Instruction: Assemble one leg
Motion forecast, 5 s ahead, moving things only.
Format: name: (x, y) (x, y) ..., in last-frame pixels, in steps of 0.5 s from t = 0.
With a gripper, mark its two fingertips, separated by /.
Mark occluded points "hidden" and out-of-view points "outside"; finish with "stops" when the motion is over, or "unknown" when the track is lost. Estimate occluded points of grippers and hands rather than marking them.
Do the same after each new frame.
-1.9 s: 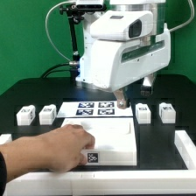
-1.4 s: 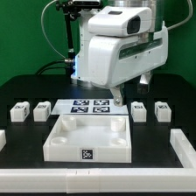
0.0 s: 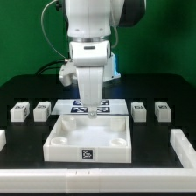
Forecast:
white square tabletop: (89, 139) (89, 140) (89, 143) (96, 144) (121, 148) (131, 151) (137, 152) stops
robot gripper: (92, 119)/(93, 104) (94, 130)/(95, 116) (94, 126)/(95, 123) (99, 127)/(99, 124) (118, 130)/(117, 127) (128, 133)/(127, 130) (134, 138)/(131, 128) (134, 140)/(130, 126) (132, 135)/(128, 118) (151, 114)/(144, 99) (161, 105)/(154, 92)

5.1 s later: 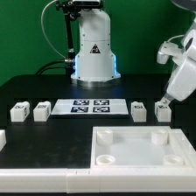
white table leg with tags: (163, 111) (163, 111) (163, 111) (163, 111) (163, 111) (163, 111) (163, 111) (163, 111) (164, 112) (165, 108) (164, 100)
robot gripper: (163, 104)/(155, 91) (164, 102)/(170, 94) (159, 91)/(184, 98) (159, 90)/(189, 100) (163, 107)/(194, 110) (154, 106)/(190, 107) (150, 106)/(187, 107) (151, 107)/(186, 109) (152, 110)/(182, 112) (155, 109)/(175, 109) (155, 100)/(175, 101)

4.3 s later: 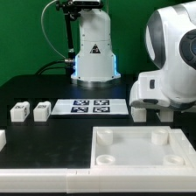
white table leg with tags: (165, 112) (164, 104) (164, 95) (164, 87) (160, 79) (163, 85) (164, 96) (168, 111) (175, 130) (176, 138) (173, 140)
robot gripper: (156, 112)/(175, 113) (155, 104)/(175, 104) (155, 96)/(174, 96) (155, 88)/(174, 88) (149, 77)/(171, 76) (150, 81)/(175, 78) (152, 92)/(177, 89) (155, 107)/(181, 104) (161, 125)/(188, 122) (162, 134)/(189, 130) (158, 137)/(192, 132)

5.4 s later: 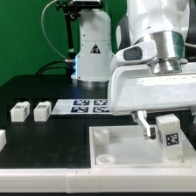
white table leg with tags: (170, 139) (170, 139) (170, 139) (173, 139) (175, 139) (175, 140) (175, 141) stops
robot gripper: (153, 138)/(194, 132) (153, 137)/(194, 131) (153, 137)/(194, 131) (159, 135)/(191, 133) (163, 132)/(188, 137) (166, 132)/(185, 140) (166, 131)/(190, 141) (161, 131)/(194, 139) (154, 134)/(194, 134) (159, 132)/(186, 137) (163, 130)/(176, 141)

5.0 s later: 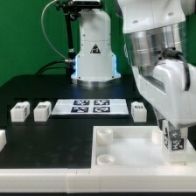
robot gripper: (163, 130)/(176, 141) (159, 132)/(188, 139) (155, 135)/(194, 136) (155, 138)/(192, 135) (161, 137)/(186, 140) (165, 136)/(182, 145) (164, 135)/(186, 148) (155, 137)/(194, 146) (154, 142)/(190, 143) (165, 139)/(184, 148) (170, 138)/(178, 152)

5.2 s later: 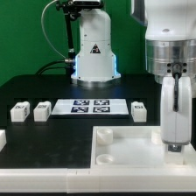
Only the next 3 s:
robot gripper: (171, 138)/(175, 152) (166, 133)/(194, 148) (165, 137)/(192, 148) (164, 140)/(188, 148) (163, 138)/(180, 150) (173, 138)/(171, 150) (174, 131)/(171, 150)

